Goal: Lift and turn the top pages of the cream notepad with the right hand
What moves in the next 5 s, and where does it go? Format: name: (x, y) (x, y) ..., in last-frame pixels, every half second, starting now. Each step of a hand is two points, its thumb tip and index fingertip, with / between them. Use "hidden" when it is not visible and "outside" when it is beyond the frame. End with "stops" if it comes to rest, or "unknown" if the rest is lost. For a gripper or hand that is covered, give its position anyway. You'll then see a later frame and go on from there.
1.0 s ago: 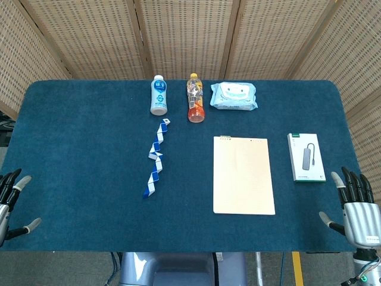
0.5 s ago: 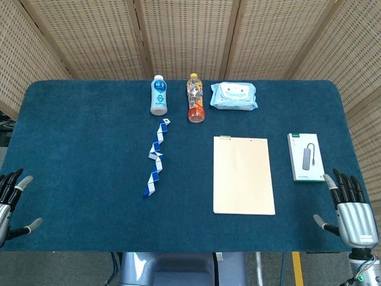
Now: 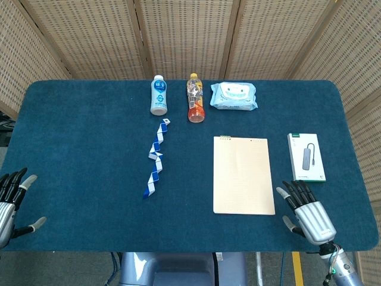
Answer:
cream notepad: (242, 175) (242, 175) (242, 175) (242, 175) (242, 175) (242, 174) (238, 167) (235, 160) (232, 155) (231, 155) (232, 162)
left robot hand: (46, 218)/(36, 176) (46, 216)/(36, 173) (47, 215)/(38, 173) (46, 215)/(36, 173) (44, 215)/(33, 173) (43, 215)/(33, 173) stops
right robot hand: (283, 216)/(277, 188) (266, 223)/(253, 199) (263, 218)/(250, 194) (262, 216)/(249, 192) (262, 216)/(249, 192) (261, 214)/(249, 191) (257, 206)/(245, 182) (254, 197)/(242, 173) (248, 187)/(239, 170) (245, 181)/(240, 170) (245, 185)/(242, 178)

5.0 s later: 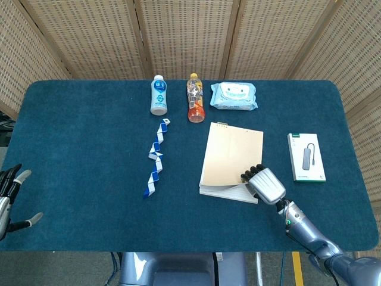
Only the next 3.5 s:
cream notepad: (232, 162) (233, 189) (236, 212) (239, 217) (237, 201) (238, 186) (231, 185) (219, 189)
left robot hand: (42, 213)/(31, 170) (44, 214)/(32, 171) (46, 215)/(35, 173) (45, 215)/(35, 172) (43, 212)/(31, 170) (43, 207)/(30, 165) (45, 204)/(34, 162) (46, 203)/(35, 162)
right robot hand: (245, 185)/(242, 178) (251, 209)/(246, 203) (257, 229)/(251, 224) (260, 215)/(254, 208) (262, 166)/(261, 154) (269, 140)/(270, 130) (264, 137)/(269, 118) (256, 142)/(264, 110)

